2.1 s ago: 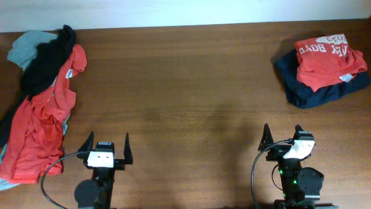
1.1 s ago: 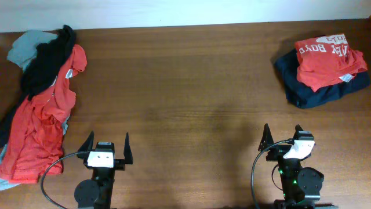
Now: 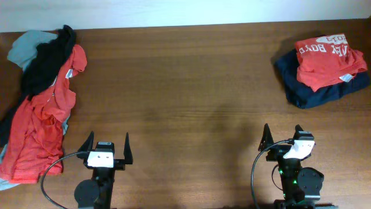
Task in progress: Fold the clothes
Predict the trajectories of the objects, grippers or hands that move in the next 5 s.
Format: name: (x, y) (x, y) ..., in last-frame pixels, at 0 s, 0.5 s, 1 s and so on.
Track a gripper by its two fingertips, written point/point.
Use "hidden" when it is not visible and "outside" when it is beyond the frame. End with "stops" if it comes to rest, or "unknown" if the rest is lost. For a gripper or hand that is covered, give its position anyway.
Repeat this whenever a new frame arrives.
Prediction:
robot's left gripper: (94, 133)/(126, 134) (94, 133)/(126, 134) (94, 133)/(126, 134) (94, 133)/(126, 134) (92, 130)/(125, 131) (96, 120)/(130, 126) (113, 85)/(142, 95) (132, 87)/(154, 97) (86, 72)/(116, 65) (52, 90)/(79, 77) (30, 96)/(54, 81)
robot's right gripper: (267, 125)/(297, 126) (267, 125)/(297, 126) (267, 125)/(297, 126) (267, 125)/(297, 126) (265, 123)/(295, 122) (265, 120)/(296, 118) (259, 102)/(288, 99) (244, 91)/(266, 90) (241, 94)/(262, 93) (232, 100)/(253, 95) (226, 103)/(247, 97)

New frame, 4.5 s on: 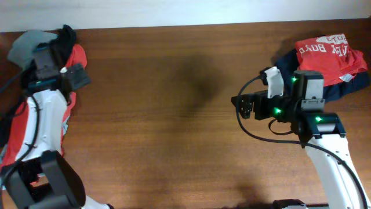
black t-shirt: (42, 71) (42, 71) (42, 71) (42, 71) (42, 71) (42, 71) (42, 70) (41, 68) (41, 68) (37, 62) (36, 54)
red t-shirt with white lettering: (42, 124) (42, 124) (42, 124) (42, 124) (42, 124) (42, 124) (42, 123) (42, 122) (42, 122) (43, 115) (50, 106)
robot's left gripper: (52, 90)/(79, 77) (30, 96)/(54, 81) (27, 81)/(49, 69) (37, 90)/(54, 81) (27, 95)/(51, 81) (41, 97)/(57, 86) (41, 85)/(48, 81) (37, 77)/(46, 72) (43, 85)/(53, 80) (46, 79)/(46, 79) (35, 18)/(35, 18)
robot's right gripper: (232, 100)/(253, 95) (226, 103)/(247, 97) stops

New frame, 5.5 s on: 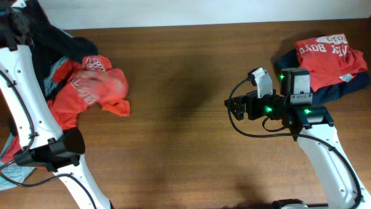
black t-shirt: (45, 52) (56, 48) (78, 48) (100, 49) (123, 49) (169, 44) (168, 53) (170, 50) (177, 51) (177, 54) (182, 51)
robot's left gripper: (33, 20)/(33, 20) (67, 5)/(67, 5) outside outside outside outside outside outside outside stops
robot's right gripper: (226, 103)/(247, 95) (227, 97)/(248, 90) (227, 91)/(249, 84) (234, 85)/(254, 78) (224, 96)/(243, 86) (198, 97)/(220, 79) (198, 88)/(220, 73) (192, 91)/(213, 74) (193, 83)/(214, 66) (192, 85)/(211, 70) (192, 93)/(212, 77)

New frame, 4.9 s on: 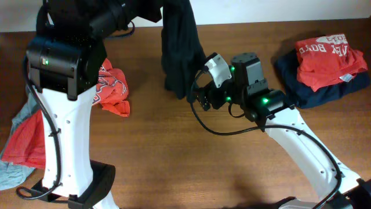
black t-shirt: (181, 51) (183, 52) (185, 52) (185, 55) (185, 63) (201, 78) (236, 101) (243, 95) (262, 107) (239, 100) (217, 99)
robot's left gripper: outside outside outside outside (177, 2)/(177, 2) outside (131, 31)/(131, 31) (135, 24)/(136, 24) (112, 19)/(114, 19) (98, 15)/(100, 15) (82, 13)/(84, 13)
robot's right gripper: (192, 92)/(212, 76) (192, 94)/(212, 78) (188, 94)/(206, 78) (199, 77)/(205, 73) (213, 71)/(214, 71) (236, 55)/(236, 55) (257, 53)/(257, 53) (261, 42)/(261, 42) (301, 44)/(301, 44) (244, 20)/(244, 20) (181, 53)/(181, 53)

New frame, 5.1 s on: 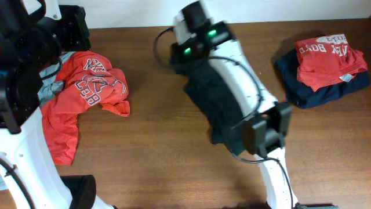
black t-shirt: (216, 102) (199, 104) (193, 105) stops
robot's left gripper: (82, 13)/(84, 13) (90, 12)/(91, 12) (90, 11)/(92, 11) (149, 27)/(152, 27) (176, 54)/(179, 56) (184, 71)/(187, 74) (185, 80)/(193, 86) (186, 86)/(191, 88) (178, 71)/(181, 72) (166, 57)/(172, 59) (174, 74)/(183, 78)
robot's right gripper: (170, 62)/(170, 62) (145, 70)/(145, 70) (117, 92)/(138, 79) (216, 51)/(241, 55) (236, 55)/(261, 60) (237, 61)/(262, 67) stops

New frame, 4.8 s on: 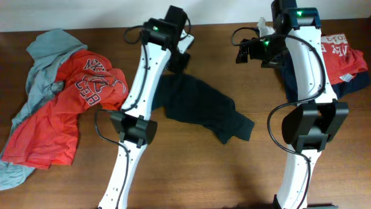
black t-shirt: (191, 105) (191, 105) (191, 105) (191, 105) (191, 102) (187, 97) (183, 90) (173, 78) (163, 72) stops
robot's left gripper: (175, 67)/(182, 71) (174, 77)/(183, 82) (174, 76)/(185, 82) (177, 79)/(182, 82) (175, 75)/(175, 75) (155, 38)/(155, 38) (153, 32)/(153, 32) (147, 18)/(147, 18) (139, 10)/(139, 10) stops
robot's right gripper: (237, 61)/(261, 65) (237, 61)/(261, 65) (237, 61)/(261, 65) (237, 61)/(261, 65) (237, 62)/(261, 66) (237, 62)/(260, 66) (232, 66)/(253, 66) (222, 79)/(242, 77) (209, 81)/(224, 74) (195, 79)/(207, 64) (192, 78)/(203, 64)

